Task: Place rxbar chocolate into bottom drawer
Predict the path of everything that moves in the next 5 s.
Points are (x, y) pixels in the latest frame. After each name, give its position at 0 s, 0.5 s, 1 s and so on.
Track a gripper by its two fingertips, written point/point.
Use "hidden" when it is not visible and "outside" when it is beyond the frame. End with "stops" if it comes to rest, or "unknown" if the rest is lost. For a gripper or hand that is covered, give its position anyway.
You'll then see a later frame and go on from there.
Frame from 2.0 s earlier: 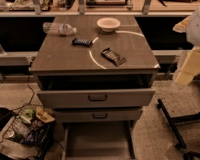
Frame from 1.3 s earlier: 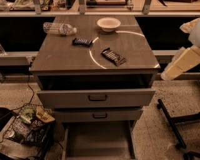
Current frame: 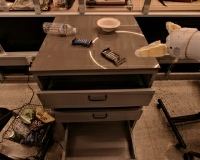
black rxbar chocolate bar: (113, 57) (113, 57) (113, 57) (113, 57) (113, 57) (113, 57) (113, 57) (110, 59) stops
white robot gripper with cream fingers: (136, 53)/(167, 24) (133, 54)/(163, 25) (124, 55)/(150, 28) (117, 56)/(140, 29) (112, 58)/(133, 34) (110, 64)/(130, 41) (108, 66)/(122, 51) (108, 65)/(116, 55) (107, 63)/(113, 56) stops

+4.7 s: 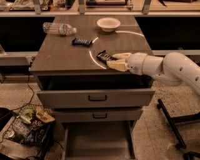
black rxbar chocolate bar: (109, 59) (109, 59) (109, 59) (109, 59) (109, 59) (109, 59) (109, 59) (109, 59) (109, 59) (110, 59) (114, 47)
white robot gripper with cream fingers: (107, 63)/(113, 56) (108, 63)/(113, 56) (108, 63)/(113, 56) (108, 63)/(113, 56) (108, 63)/(113, 56) (108, 63)/(113, 56) (108, 63)/(113, 56) (108, 63)/(113, 56) (108, 63)/(113, 56) (108, 63)/(114, 56) (113, 52)/(118, 43)

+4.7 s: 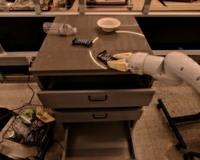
black rxbar chocolate bar: (110, 59) (116, 41) (121, 40) (125, 48) (129, 55) (138, 85) (143, 117) (145, 137) (136, 136) (123, 135) (110, 137)
white robot gripper with cream fingers: (108, 63)/(114, 56) (115, 46)/(121, 37) (120, 45)/(125, 35) (124, 53)/(129, 42) (128, 61)/(132, 49) (137, 92)/(141, 79) (142, 124)/(146, 111) (144, 144)/(148, 132) (136, 142)/(140, 131) (122, 140)/(127, 131) (110, 141)/(114, 133)

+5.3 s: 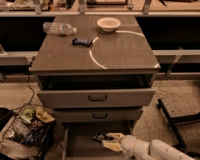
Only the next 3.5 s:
black rxbar chocolate bar: (103, 139) (98, 140) (96, 141) (100, 141) (107, 142) (109, 140) (109, 139) (115, 146)
white robot gripper with cream fingers: (103, 142)/(107, 135) (97, 144)/(100, 136) (94, 144)/(97, 137) (100, 144)/(102, 137) (107, 143)/(109, 138) (109, 142)/(111, 136) (109, 140)/(111, 134) (107, 143)/(112, 133)

